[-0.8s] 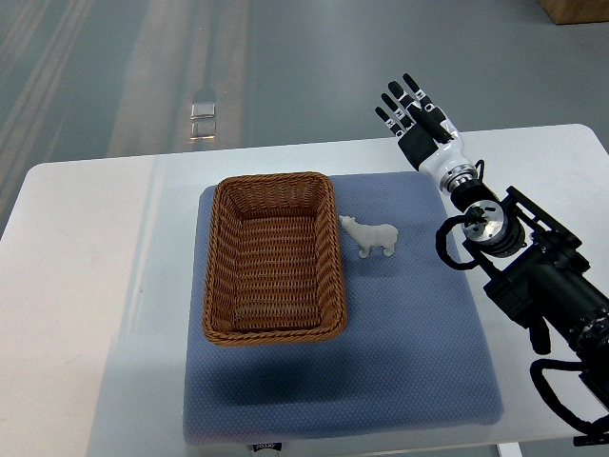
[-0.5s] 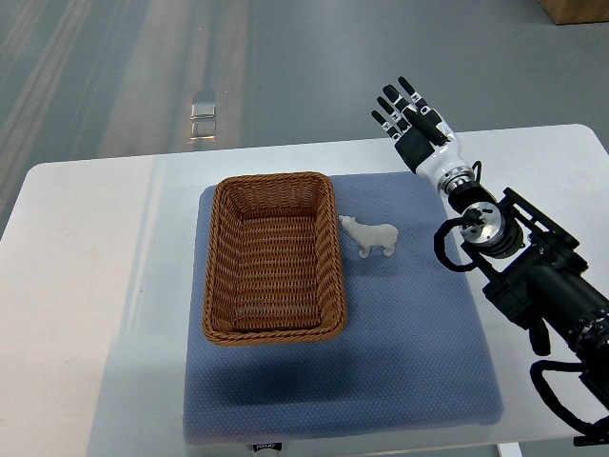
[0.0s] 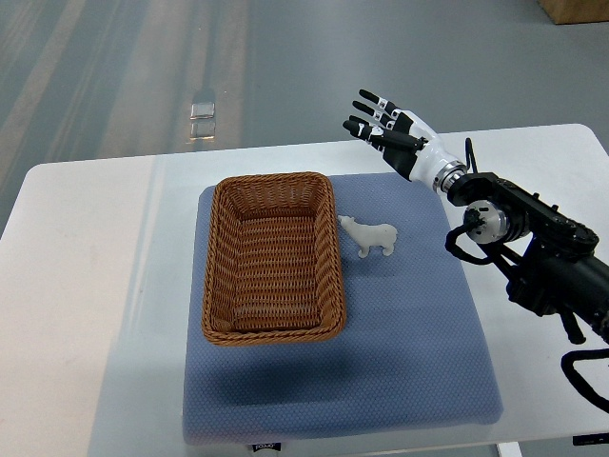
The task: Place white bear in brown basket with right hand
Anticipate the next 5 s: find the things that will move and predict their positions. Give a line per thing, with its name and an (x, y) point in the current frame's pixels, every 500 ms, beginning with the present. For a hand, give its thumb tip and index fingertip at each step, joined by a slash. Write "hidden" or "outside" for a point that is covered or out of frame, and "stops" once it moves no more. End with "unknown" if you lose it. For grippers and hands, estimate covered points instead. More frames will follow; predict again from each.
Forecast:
white toy bear: (370, 235) (370, 235) (370, 235) (370, 235) (370, 235) (370, 234) (369, 233) (358, 160) (347, 87) (271, 158) (250, 215)
black and white robot hand: (371, 137)/(362, 92) (397, 160)/(367, 109) (400, 185)/(369, 135) (388, 213)/(362, 165) (383, 227)/(361, 184) (380, 237)/(363, 200) (377, 246)/(365, 217) (364, 176)/(354, 142) (352, 106)/(343, 68) (279, 179)/(266, 142) (259, 234)/(245, 200)

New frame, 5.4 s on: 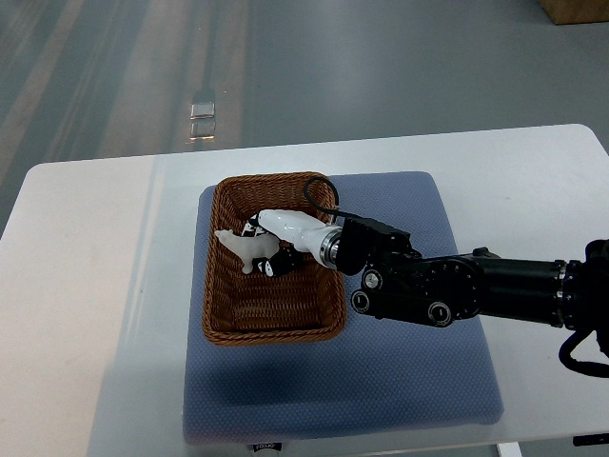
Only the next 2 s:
black and white robot hand: (259, 267)/(244, 235) (275, 253)/(252, 208) (307, 179)/(295, 122) (370, 130)/(362, 83) (449, 119)/(430, 94)

